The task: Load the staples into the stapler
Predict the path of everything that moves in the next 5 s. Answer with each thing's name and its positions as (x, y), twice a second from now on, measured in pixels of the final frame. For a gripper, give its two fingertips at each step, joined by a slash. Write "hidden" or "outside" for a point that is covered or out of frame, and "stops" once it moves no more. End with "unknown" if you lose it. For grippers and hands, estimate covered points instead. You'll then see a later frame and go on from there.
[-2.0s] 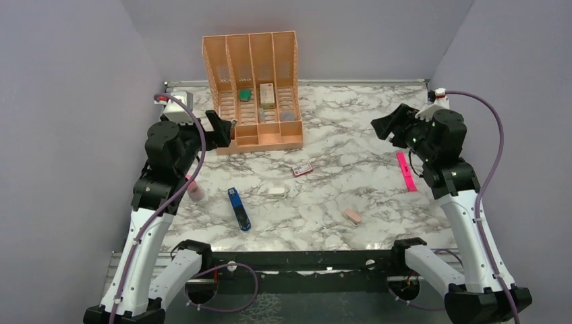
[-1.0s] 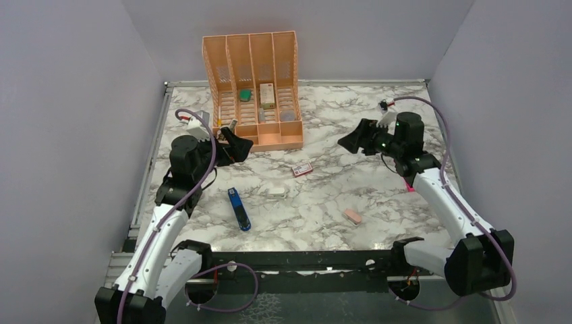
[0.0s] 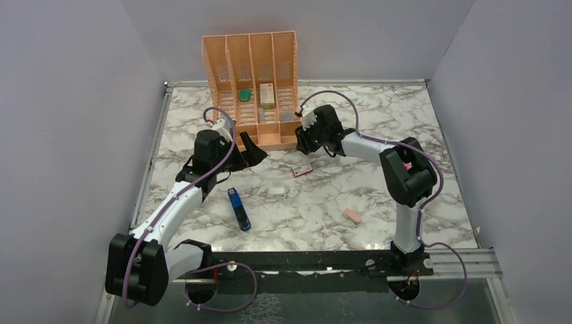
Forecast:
robot's left gripper: (248, 158)/(266, 154) (247, 159)/(266, 154) (254, 163)/(273, 158) (263, 167)/(280, 159) (269, 171)/(283, 162) (281, 173)/(290, 167) (292, 172)/(298, 169) (293, 172)/(296, 171) (292, 172)/(296, 170) stops
robot's right gripper: (297, 149)/(303, 144) (301, 158)/(308, 152) (306, 166)/(313, 159) (301, 172)/(306, 158) (304, 182)/(307, 169) (302, 179)/(304, 170) (299, 179)/(301, 171) stops

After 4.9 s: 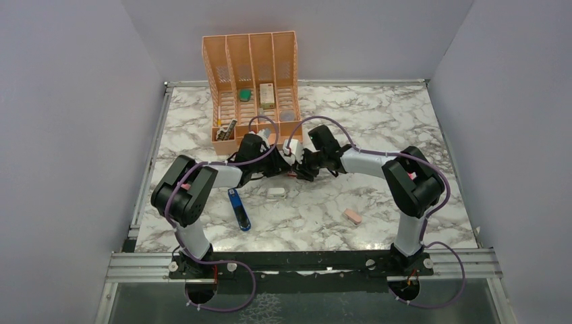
robot's left gripper: (288, 169)/(292, 168) (290, 171)/(293, 170) (292, 171)/(294, 171) (291, 172)/(293, 171) (294, 168)/(294, 168) (294, 168)/(294, 168) (294, 169)/(294, 169) (292, 169)/(292, 169) (288, 168)/(288, 168) (279, 164)/(279, 164) (280, 164)/(286, 163)
robot's right gripper: (297, 178)/(299, 168) (297, 177)/(298, 169) (297, 178)/(300, 167) (300, 163)/(311, 151) (309, 172)/(317, 159) (313, 181)/(317, 167) (312, 179)/(314, 168) (312, 176)/(314, 170) (313, 176)/(315, 169) (315, 174)/(317, 167) (317, 174)/(321, 163)

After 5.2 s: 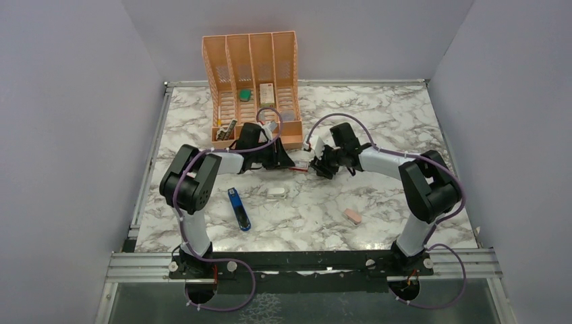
red and white staple box sleeve: (299, 166) (299, 166) (295, 164) (281, 160) stops
robot's left gripper: (288, 165)/(293, 163) (292, 164)/(293, 164) (288, 161)/(288, 161) (272, 159)/(275, 158) (260, 144)/(275, 143) (246, 152)/(263, 151) (243, 163)/(262, 162) (239, 161)/(259, 158) (243, 160)/(261, 158) (255, 159)/(272, 158) (260, 162)/(276, 161)
robot's right gripper: (316, 174)/(320, 163) (315, 174)/(318, 164) (315, 173)/(317, 165) (315, 170)/(321, 158) (315, 140)/(335, 126) (323, 155)/(345, 150) (341, 164)/(365, 168) (341, 174)/(364, 175) (343, 199)/(362, 202) (339, 214)/(357, 215) (346, 219)/(356, 219)

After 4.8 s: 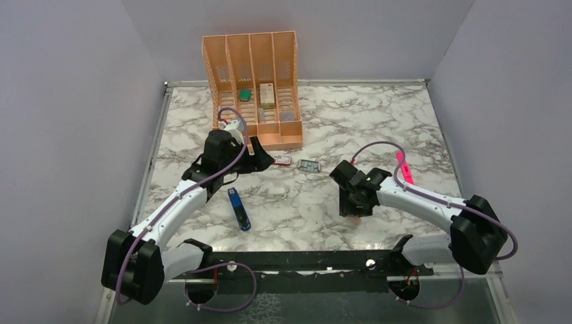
small peach stapler: (353, 216) (340, 209) (330, 204) (330, 204) (329, 203) (320, 199) (314, 193) (313, 188) (312, 184) stops
robot's left gripper: (258, 161)/(274, 160) (268, 166)/(284, 164) (278, 169)/(293, 168) (282, 172)/(297, 172) (284, 179)/(302, 178) (290, 186)/(302, 185) (302, 194)/(309, 193) (296, 189)/(305, 188) (299, 189)/(306, 188) stops
robot's right gripper: (344, 215)/(358, 215) (342, 217)/(350, 218) (322, 200)/(333, 201) (322, 205)/(338, 206) (325, 206)/(333, 206) (317, 203)/(322, 203) (307, 193)/(311, 195) (309, 188)/(313, 191) (307, 185)/(311, 188) (309, 184)/(313, 187) (318, 183)/(322, 185)

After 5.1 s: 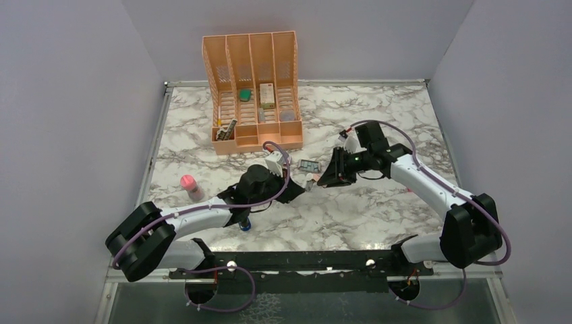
small peach stapler: (314, 183) (312, 186) (319, 176) (322, 173) (324, 169) (323, 169) (322, 168) (323, 167) (343, 170) (351, 172) (351, 170)
robot's left gripper: (303, 188)/(303, 188) (304, 190)/(304, 190) (316, 182)/(316, 182) (314, 182)/(314, 182) (315, 183)/(315, 183) (313, 180)/(313, 180) (313, 178)/(313, 178) (300, 177)/(315, 175) (281, 165)/(301, 164) (282, 169)/(300, 169) (280, 169)/(298, 168)
robot's right gripper: (320, 183)/(324, 185) (318, 177)/(331, 184) (320, 181)/(329, 186) (327, 169)/(335, 171) (326, 166)/(336, 168) (319, 171)/(332, 181) (315, 165)/(322, 172) (319, 161)/(324, 165) (342, 165)/(349, 167) (348, 170)/(356, 172) (346, 169)/(361, 172)

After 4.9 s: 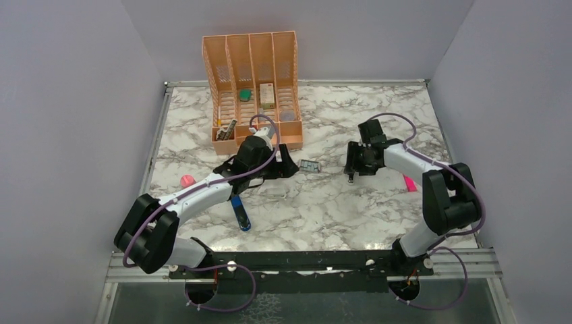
small white stapler: (276, 192) (276, 192) (276, 192) (276, 192) (278, 192) (303, 195) (310, 197) (310, 198) (305, 196) stops
robot's left gripper: (280, 169)/(298, 168) (260, 173)/(280, 168) (247, 178)/(264, 170) (235, 170)/(251, 160) (241, 171)/(255, 162) (255, 176)/(268, 169) (268, 182)/(282, 176) (273, 190)/(290, 184) (292, 200)/(300, 198) (298, 200)/(304, 199) (302, 199)/(302, 199)
robot's right gripper: (346, 171)/(359, 173) (333, 162)/(348, 162) (276, 190)/(289, 180) (272, 199)/(279, 186) (274, 196)/(277, 191) (302, 192)/(308, 191) (307, 197)/(322, 197) (309, 199)/(314, 198) (306, 196)/(311, 196) stops

